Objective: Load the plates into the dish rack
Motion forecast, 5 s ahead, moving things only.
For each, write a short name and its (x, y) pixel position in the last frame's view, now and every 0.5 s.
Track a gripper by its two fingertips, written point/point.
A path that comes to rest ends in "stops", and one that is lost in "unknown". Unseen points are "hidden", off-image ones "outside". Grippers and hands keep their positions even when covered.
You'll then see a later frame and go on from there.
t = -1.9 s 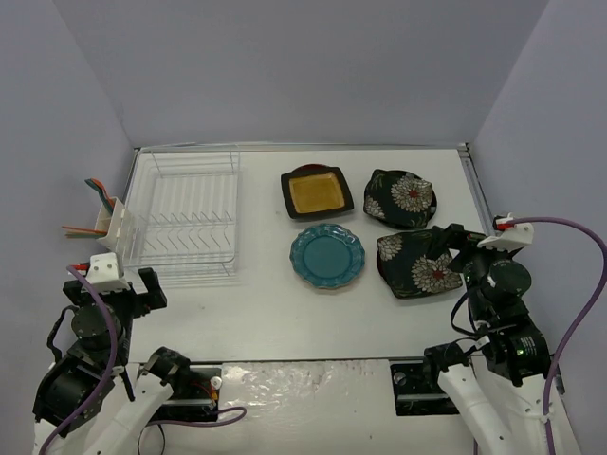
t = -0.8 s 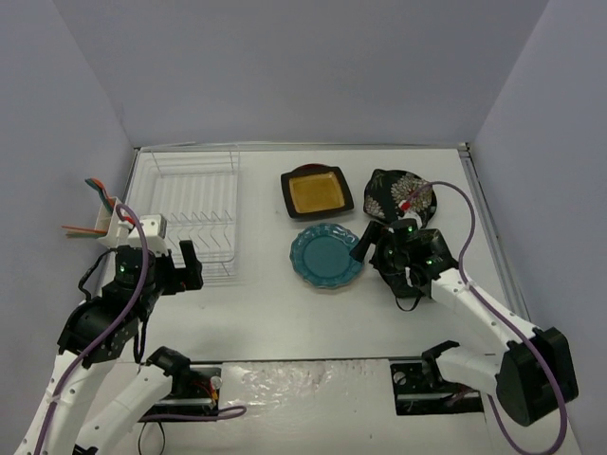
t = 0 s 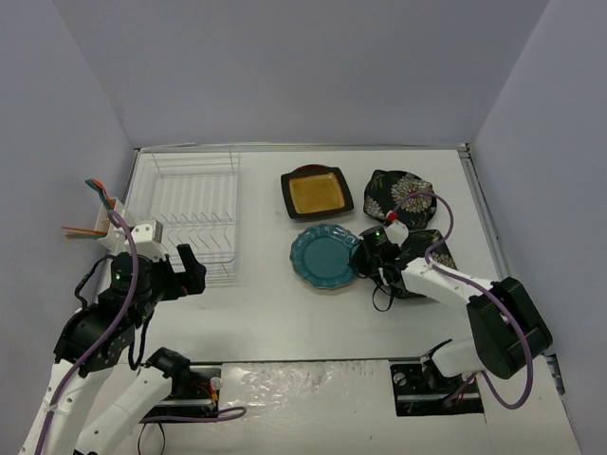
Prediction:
teal scalloped plate: (327, 256) (327, 256) (329, 256) (334, 257) (340, 261) (342, 263) (342, 262) (341, 262) (340, 260) (341, 259) (346, 259)
robot's left gripper: (169, 270)/(205, 266) (168, 272)/(204, 268) (167, 276)/(204, 271) (168, 276)/(204, 271) (169, 277)/(205, 272) (173, 279)/(208, 274) (175, 280)/(211, 276) (176, 280)/(211, 276) (177, 280)/(212, 276) (177, 280)/(212, 276) (188, 272)/(222, 268)
robot's right gripper: (355, 263)/(365, 269) (359, 265)/(363, 267) (362, 263)/(366, 265) (368, 262)/(370, 264) (374, 271)/(376, 272) (376, 273)/(379, 274) (373, 273)/(381, 278) (364, 274)/(377, 282) (361, 272)/(371, 280) (363, 269)/(365, 271) (371, 266)/(372, 267)

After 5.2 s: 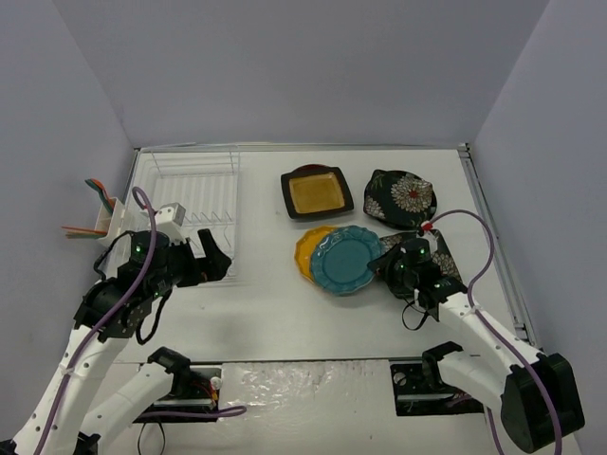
teal scalloped plate: (347, 260) (328, 236) (314, 226) (314, 224) (289, 223) (210, 207) (147, 198) (132, 205) (139, 217) (140, 222) (138, 223)
robot's left gripper: (197, 264)/(230, 260) (242, 241)/(268, 234) (276, 237)/(299, 229) (292, 225)/(294, 224) (280, 235)/(283, 234) (184, 191)/(188, 191) (130, 195)/(134, 196) (117, 195)/(121, 195) (127, 211)/(130, 212) (121, 207)/(136, 208) (104, 200)/(141, 199)
robot's right gripper: (371, 265)/(372, 266) (357, 241)/(358, 241) (345, 229)/(345, 230) (343, 227)/(344, 228) (339, 222)/(353, 232) (348, 227)/(370, 231) (347, 229)/(371, 230) (345, 235)/(368, 236) stops

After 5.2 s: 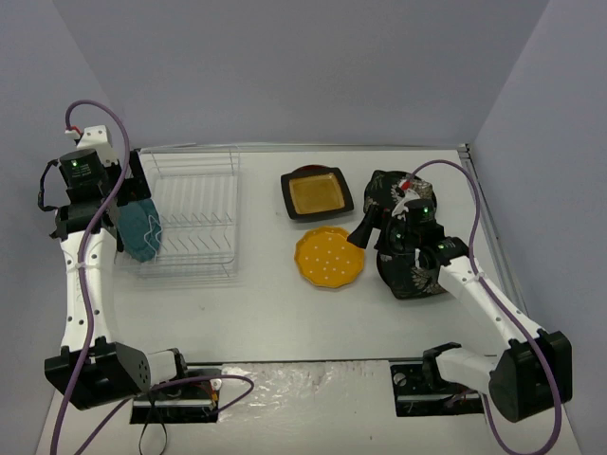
yellow polka-dot plate: (329, 256) (329, 256) (327, 256) (324, 256) (324, 257) (325, 258) (328, 259) (330, 261) (334, 260) (318, 244) (207, 215)
robot's left gripper: (103, 191)/(141, 184) (154, 236)/(188, 225) (190, 254)/(221, 246) (212, 255)/(241, 247) (249, 264)/(278, 255) (272, 277)/(300, 266) (288, 290)/(313, 274) (304, 283)/(321, 269) (316, 264)/(318, 261) (297, 244)/(302, 242) (168, 182)/(173, 181)
robot's right gripper: (350, 239)/(374, 245) (349, 260)/(371, 267) (353, 265)/(365, 271) (352, 267)/(355, 268) (350, 268)/(351, 268) (355, 267)/(356, 267) (355, 269)/(356, 269) (354, 275)/(355, 275) (357, 276)/(361, 283) (358, 231)/(382, 249) (372, 222)/(403, 232)

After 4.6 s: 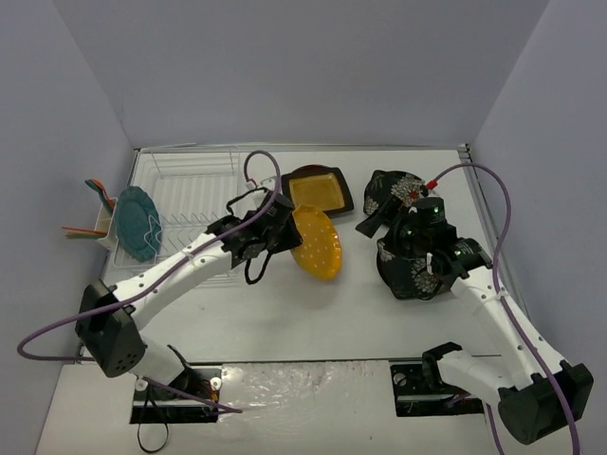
yellow polka-dot plate: (315, 242) (190, 211) (144, 204) (150, 213) (153, 221) stops
black floral square plate: (417, 264) (417, 264) (417, 264) (417, 264) (417, 264) (417, 264) (417, 264) (417, 264) (407, 262) (374, 257) (341, 253)
red-rimmed round plate: (414, 264) (414, 264) (414, 264) (414, 264) (414, 264) (414, 264) (414, 264) (414, 264) (408, 264) (377, 259) (345, 255)
robot's left gripper: (294, 239)/(299, 238) (158, 182)/(163, 182) (123, 185)/(128, 186) (141, 198)/(145, 199) (140, 205)/(152, 207) (123, 197)/(153, 200) (123, 195)/(163, 188) (168, 227)/(205, 226) (171, 227)/(207, 228) (172, 228)/(208, 227) (178, 235)/(212, 234)
robot's right gripper: (359, 228)/(385, 245) (372, 223)/(403, 233) (372, 226)/(405, 233) (372, 229)/(404, 234) (373, 231)/(405, 238) (379, 234)/(411, 243) (428, 249)/(455, 270) (439, 253)/(462, 277) (422, 255)/(446, 274) (398, 258)/(423, 272) (350, 259)/(376, 269)

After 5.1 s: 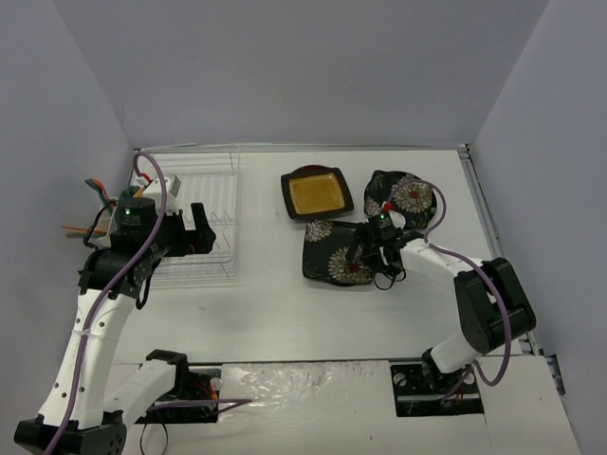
black floral square plate: (338, 252) (338, 252) (338, 252) (338, 252) (337, 251) (336, 251) (337, 250) (342, 248) (334, 231) (326, 218) (324, 214)
robot's left gripper: (178, 235)/(213, 234) (181, 247)/(215, 244) (181, 248)/(215, 245) (182, 248)/(216, 246) (184, 248)/(217, 245) (190, 248)/(222, 244) (210, 245)/(238, 236) (231, 242)/(256, 233) (258, 242)/(282, 232) (283, 229)/(303, 217) (301, 217)/(307, 213)
robot's right gripper: (352, 258)/(377, 268) (360, 247)/(384, 254) (358, 248)/(377, 252) (356, 250)/(373, 255) (360, 250)/(369, 252) (366, 252)/(368, 252) (367, 248)/(368, 248) (373, 245)/(373, 245) (367, 229)/(367, 229) (362, 217)/(362, 217) (360, 213)/(360, 214)

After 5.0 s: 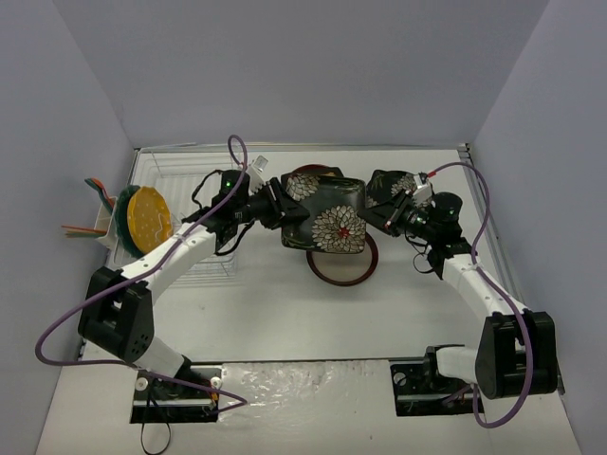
black floral square plate: (323, 213) (320, 219) (238, 189) (157, 187) (156, 203) (160, 215) stops
robot's left gripper: (302, 216)/(306, 213) (300, 215)/(301, 215) (224, 189)/(226, 189) (135, 178)/(137, 178) (143, 193)/(145, 193) (145, 203)/(155, 204) (127, 192)/(156, 193) (122, 192)/(161, 182) (169, 228)/(201, 220) (215, 241)/(244, 236) (266, 261)/(293, 255)
robot's right gripper: (360, 213)/(360, 214) (358, 221)/(363, 226) (359, 213)/(376, 219) (360, 217)/(380, 223) (360, 219)/(380, 224) (360, 219)/(381, 224) (368, 222)/(391, 230) (370, 247)/(394, 257) (367, 258)/(384, 264) (367, 254)/(367, 254) (365, 256)/(365, 257)

